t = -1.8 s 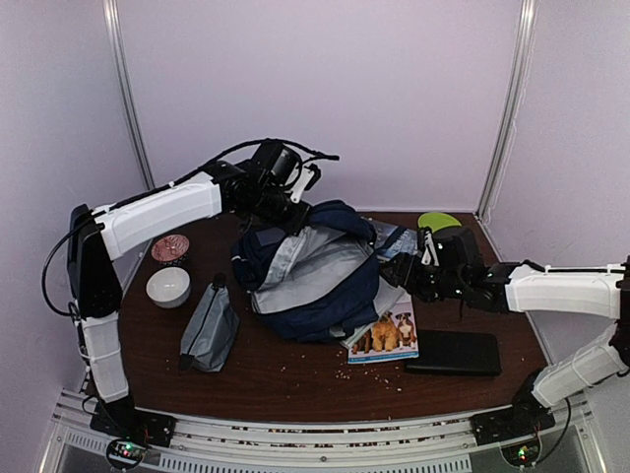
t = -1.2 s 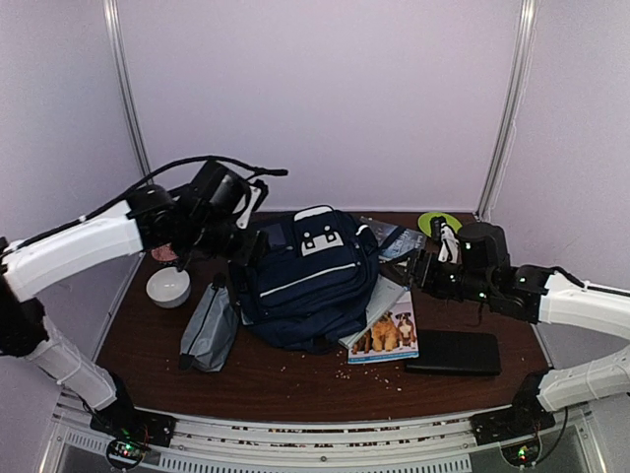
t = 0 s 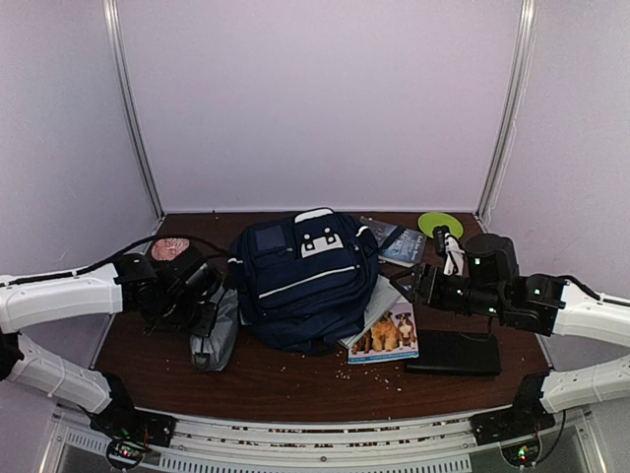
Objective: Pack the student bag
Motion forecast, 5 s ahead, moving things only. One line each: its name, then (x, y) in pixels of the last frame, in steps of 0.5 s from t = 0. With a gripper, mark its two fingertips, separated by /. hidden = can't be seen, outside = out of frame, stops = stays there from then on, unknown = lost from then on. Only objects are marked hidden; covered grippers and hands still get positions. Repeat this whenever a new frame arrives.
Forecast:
grey zippered pouch: (215, 327) (242, 324) (287, 345) (317, 365) (330, 357) (365, 325) (400, 294) (424, 274) (425, 277) (409, 280) (366, 302)
robot's left gripper: (205, 321)/(205, 321) (214, 283)/(214, 283) (289, 338)/(289, 338) (312, 347)/(312, 347) (315, 347)/(315, 347) (278, 281)/(298, 320) (282, 268)/(306, 295) (309, 284)/(326, 313) (318, 304)/(319, 307) (302, 254)/(302, 254) (294, 216)/(294, 216)
robot's right gripper: (391, 280)/(413, 286) (365, 272)/(384, 261) (364, 343)/(380, 300) (346, 364)/(358, 321) (346, 354)/(346, 351) (388, 320)/(390, 318) (438, 277)/(440, 276) (452, 274)/(455, 273) (453, 275)/(455, 275) (436, 271)/(438, 271) (384, 291)/(386, 291)

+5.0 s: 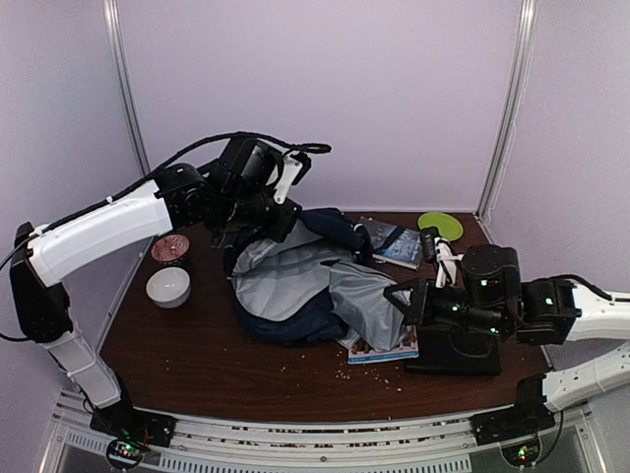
navy blue backpack: (297, 276) (298, 285) (298, 288) (297, 287) (295, 286) (296, 291) (296, 295) (295, 296) (294, 296) (293, 291) (287, 294)
grey zippered pouch: (367, 303) (337, 290) (310, 281) (300, 271) (299, 263) (298, 273) (297, 284) (291, 288) (291, 287) (286, 270) (275, 273)
robot's left gripper: (294, 216)/(294, 216) (300, 222)/(300, 222) (302, 223)/(302, 223) (302, 226)/(302, 226) (295, 219)/(295, 219) (298, 228)/(298, 228) (300, 231)/(300, 231) (301, 232)/(301, 232) (301, 234)/(301, 234) (299, 228)/(299, 228) (302, 225)/(302, 225)
robot's right gripper: (387, 290)/(389, 290) (352, 277)/(354, 278) (320, 262)/(322, 263) (309, 243)/(310, 245) (314, 240)/(315, 242) (301, 257)/(310, 266) (307, 259)/(327, 274) (294, 262)/(314, 284) (305, 278)/(306, 279) (305, 251)/(305, 252) (296, 248)/(296, 249)

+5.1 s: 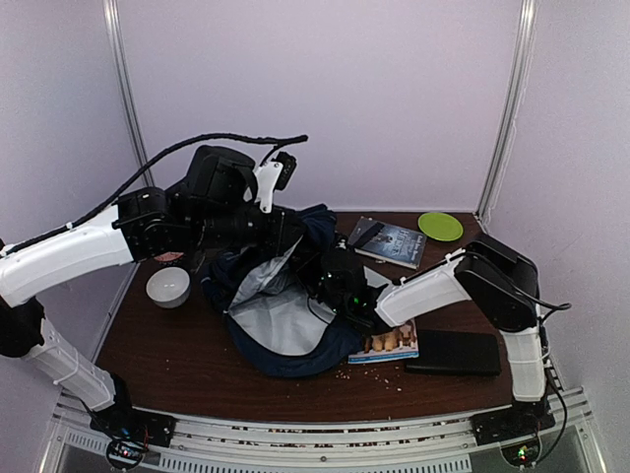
navy blue backpack: (285, 296) (280, 298) (279, 298) (279, 299) (275, 305) (265, 311) (263, 313) (264, 313) (268, 312) stops
grey zippered pouch: (272, 274) hidden hidden (274, 285) (266, 289) (253, 292) (253, 294) (257, 296) (260, 298) hidden hidden
pale book with black G: (362, 305) (362, 305) (362, 305) (362, 305) (362, 305) (362, 305) (362, 305) (361, 305) (357, 303) stops
white bowl: (168, 287) (162, 291) (162, 291) (162, 291) (160, 289) (157, 287) (156, 286) hidden hidden hidden hidden
robot's left gripper: (304, 227)/(304, 227) (304, 227)/(304, 227) (290, 218)/(290, 218) (277, 226)/(277, 226) (244, 237)/(244, 237) (226, 246)/(226, 246) (223, 250)/(223, 250) (232, 265)/(232, 265) (254, 273)/(254, 273) (261, 278)/(261, 278) (260, 281)/(265, 283)
robot's right gripper: (293, 254)/(293, 254) (271, 247)/(285, 269) (283, 248)/(302, 270) (368, 244)/(396, 253) (439, 301)/(468, 313) (429, 276)/(453, 294) (411, 251)/(426, 269) (380, 276)/(398, 294) (372, 289)/(388, 315) (369, 294)/(374, 305) (372, 298)/(375, 304)

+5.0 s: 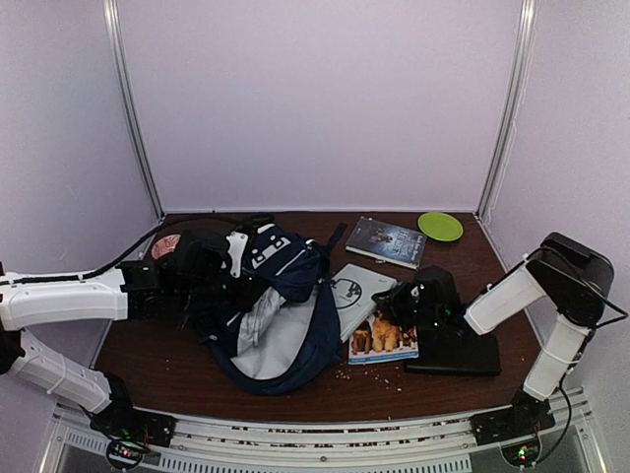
pale book with black G: (354, 301) (380, 297) (405, 293) (399, 270) (382, 258) (367, 264) (354, 269) (336, 239) (313, 177) (312, 176) (323, 195)
robot's left gripper: (258, 281)/(265, 283) (244, 275)/(270, 283) (219, 243)/(255, 250) (240, 228)/(271, 237) (283, 209)/(295, 224) (313, 215)/(308, 224) (324, 216)/(322, 216) (281, 181)/(280, 179) (253, 146)/(250, 140) (254, 151)/(252, 145) (239, 168)/(236, 146)
robot's right gripper: (374, 298)/(376, 303) (405, 287)/(409, 291) (433, 275)/(438, 278) (429, 250)/(432, 253) (432, 225)/(430, 227) (414, 234)/(411, 236) (405, 234)/(402, 234) (438, 215)/(420, 219) (390, 220)/(384, 231) (366, 201)/(358, 211) (368, 213)/(367, 216)

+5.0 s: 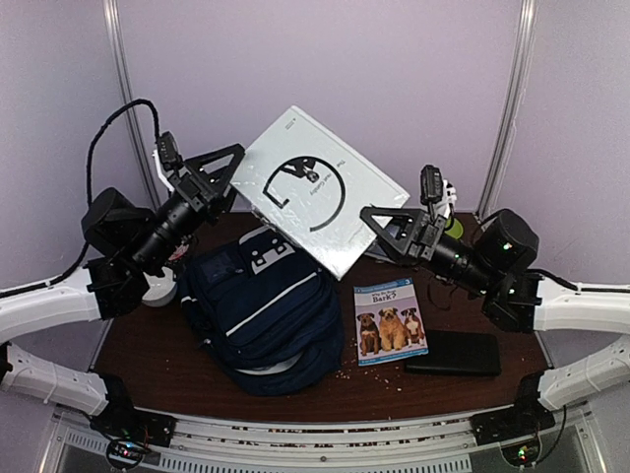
navy blue backpack: (266, 308) (266, 308) (266, 308) (266, 308) (267, 309) (269, 307) (274, 302) (286, 297) (290, 297) (290, 290) (288, 292)
pale book with black G: (318, 192) (416, 247) (424, 274) (424, 275) (419, 278) (394, 290) (358, 307) (336, 312) (314, 295) (301, 280) (290, 280)
robot's left gripper: (245, 166)/(240, 143) (254, 268)/(286, 288) (285, 314)/(308, 351) (287, 313)/(310, 348) (295, 330)/(295, 330) (266, 256)/(266, 257) (273, 235)/(273, 235) (285, 228)/(285, 228) (294, 235)/(294, 235) (292, 230)/(292, 230) (292, 235)/(292, 235)
robot's right gripper: (364, 210)/(362, 213) (442, 262)/(445, 263) (448, 285)/(452, 286) (448, 285)/(452, 286) (445, 287)/(450, 288) (427, 299)/(431, 300) (385, 309)/(388, 312) (364, 311)/(368, 315) (325, 288)/(328, 293) (306, 277)/(309, 282) (292, 269)/(295, 274)

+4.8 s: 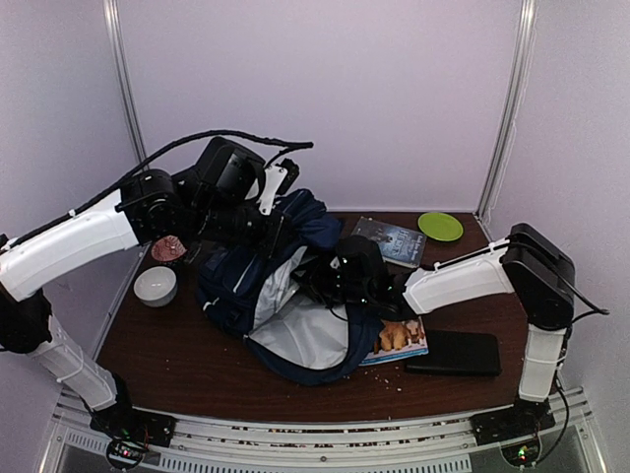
navy blue backpack: (288, 291) (288, 295) (288, 294) (288, 295) (277, 292) (277, 293) (267, 300) (261, 302) stops
pale book with black G: (287, 277) (296, 288) (304, 295) (293, 289) (272, 285) (277, 296) (266, 303) (260, 306) stops
dog picture book: (390, 321) (390, 321) (390, 321) (390, 321) (390, 321) (390, 321) (390, 321) (390, 321) (390, 321) (399, 308) (392, 298)
robot's left gripper: (293, 235)/(293, 235) (290, 240)/(290, 240) (282, 235)/(282, 235) (286, 239)/(286, 239) (280, 242)/(280, 242) (265, 238)/(265, 238) (233, 262)/(233, 262) (237, 273)/(237, 273) (238, 273)/(238, 273) (243, 276)/(243, 276) (250, 264)/(250, 264)
robot's right gripper: (293, 271)/(296, 276) (304, 278)/(319, 293) (312, 278)/(332, 294) (314, 283)/(318, 287) (285, 280)/(299, 292) (292, 269)/(315, 286) (386, 262)/(412, 273) (415, 299)/(438, 310) (405, 308)/(415, 313) (411, 287)/(412, 288) (414, 271)/(414, 272)

